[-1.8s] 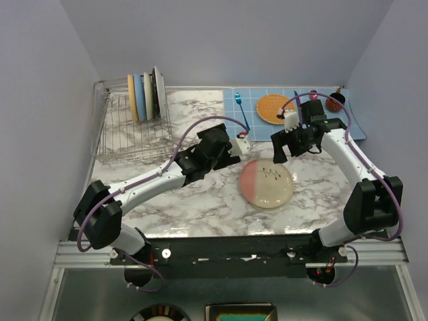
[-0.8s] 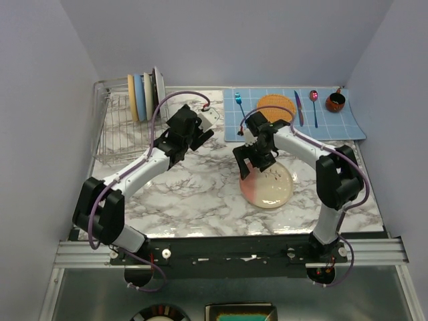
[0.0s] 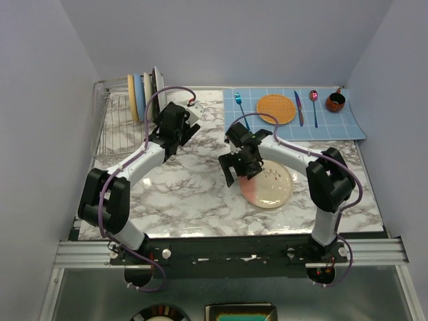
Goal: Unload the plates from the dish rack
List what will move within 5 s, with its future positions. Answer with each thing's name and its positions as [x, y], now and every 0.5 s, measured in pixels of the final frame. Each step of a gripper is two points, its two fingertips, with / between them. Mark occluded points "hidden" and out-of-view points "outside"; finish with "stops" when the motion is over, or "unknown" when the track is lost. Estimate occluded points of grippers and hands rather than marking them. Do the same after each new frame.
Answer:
pink and cream plate: [266, 183] [267, 183] [267, 183] [267, 183] [271, 183] [278, 182] [286, 182] [294, 182] stops
robot's left gripper: [164, 117]/[181, 131] [163, 120]/[180, 134] [163, 126]/[179, 140] [163, 124]/[180, 138] [164, 123]/[180, 137] [164, 122]/[180, 137] [164, 123]/[180, 138] [164, 124]/[180, 138] [164, 126]/[180, 140] [164, 124]/[180, 138] [123, 97]/[146, 103]
robot's right gripper: [228, 185]/[247, 179] [232, 184]/[251, 173] [237, 180]/[255, 169] [239, 180]/[257, 168] [242, 179]/[261, 169] [248, 179]/[267, 169] [259, 178]/[278, 168] [267, 177]/[286, 168] [269, 175]/[288, 166] [267, 156]/[287, 147] [267, 128]/[290, 121]

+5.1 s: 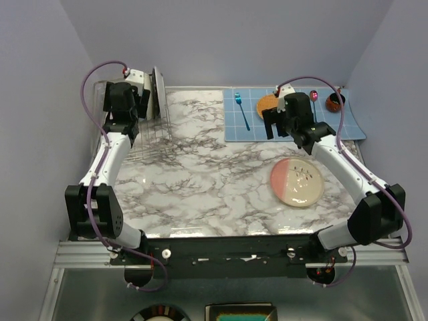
yellow plate: hidden [132, 98] [132, 98] [132, 98] [132, 98] [131, 98] [121, 90] [138, 96] [190, 130] [217, 154] [226, 170]
blue plate: [140, 98] [140, 98] [140, 98] [140, 98] [140, 98] [140, 98] [130, 102] stops
robot's left gripper: [115, 99]/[138, 104] [112, 98]/[132, 101] [115, 98]/[133, 99] [126, 106]/[135, 106] [135, 107]/[139, 107] [133, 106]/[137, 106] [117, 91]/[117, 91] [149, 111]/[149, 111] [198, 149]/[198, 149] [215, 179]/[215, 179] [227, 190]/[227, 190]
robot's right gripper: [268, 129]/[291, 121] [265, 133]/[287, 126] [264, 133]/[285, 126] [263, 134]/[284, 127] [260, 137]/[281, 130] [260, 138]/[280, 131] [259, 140]/[279, 132] [259, 140]/[279, 133] [284, 120]/[307, 117] [293, 109]/[316, 109] [289, 113]/[311, 113]

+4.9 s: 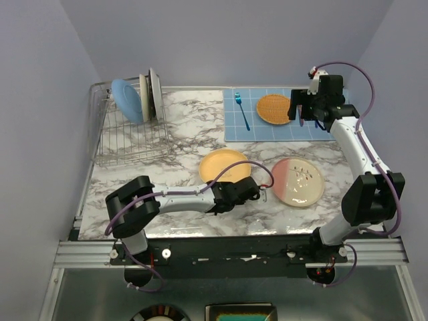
yellow plate: [225, 169] [229, 174] [233, 179] [234, 182] [236, 185] [237, 187] stops
robot's left gripper: [227, 189]/[227, 189] [232, 197]/[232, 197] [233, 200]/[233, 200] [234, 205]/[234, 205] [236, 207]/[236, 211] [239, 206]/[239, 216] [238, 207]/[237, 219] [236, 187]/[238, 201] [169, 113]/[181, 121] [117, 104]/[132, 104] [114, 107]/[126, 105]
robot's right gripper: [289, 113]/[311, 113] [287, 116]/[309, 115] [286, 117]/[308, 116] [286, 118]/[307, 117] [285, 119]/[306, 118] [285, 119]/[306, 118] [285, 120]/[306, 119] [284, 121]/[305, 121] stops

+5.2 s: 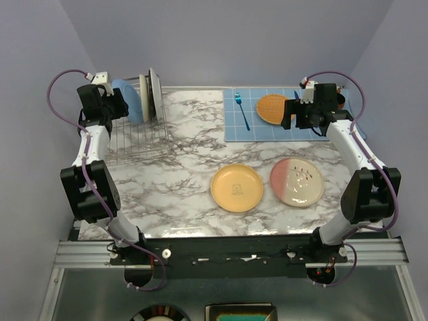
blue plate: [128, 101] [128, 101] [129, 101] [131, 100] [134, 95] [122, 86] [135, 84] [183, 111] [209, 133] [232, 171] [236, 180]
robot's left gripper: [115, 107]/[127, 105] [112, 109]/[124, 107] [117, 106]/[125, 105] [125, 105]/[129, 105] [135, 100]/[135, 100] [134, 88]/[134, 88] [137, 84]/[137, 84] [195, 130]/[195, 130] [215, 163]/[215, 163] [230, 201]/[230, 201] [235, 207]/[235, 207]
robot's right gripper: [282, 124]/[303, 122] [282, 124]/[302, 122] [281, 124]/[301, 123] [281, 125]/[301, 123] [280, 126]/[300, 124] [280, 126]/[300, 124] [279, 127]/[299, 125] [280, 127]/[300, 125] [285, 126]/[305, 125] [289, 124]/[310, 123] [293, 123]/[314, 123]

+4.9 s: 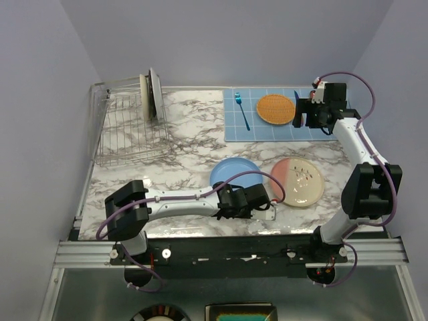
robot's left gripper: [234, 206]/[234, 206] [236, 212]/[236, 212] [235, 213]/[235, 213] [235, 212]/[235, 212] [237, 206]/[236, 212] [238, 200]/[237, 212] [237, 201]/[236, 211] [235, 205]/[234, 213] [236, 203]/[235, 214] [238, 195]/[238, 209] [207, 137]/[217, 152]

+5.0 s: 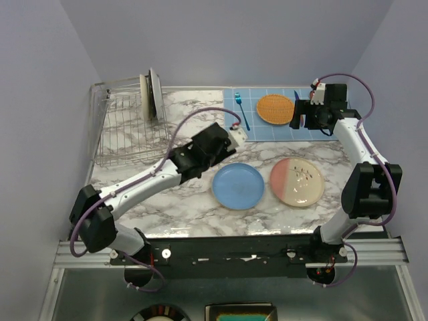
cream plate: [144, 98] [144, 98] [144, 98] [144, 98] [144, 98] [143, 98] [141, 100] [136, 124] [132, 136] [128, 138] [126, 140]
robot's left gripper: [207, 137]/[217, 152] [135, 100]/[153, 104] [126, 97]/[147, 99] [131, 101]/[151, 102] [143, 107]/[147, 107] [147, 107]/[149, 108] [145, 98]/[148, 98] [135, 85]/[135, 85] [135, 116]/[145, 120] [142, 133]/[154, 141] [143, 137]/[153, 144]

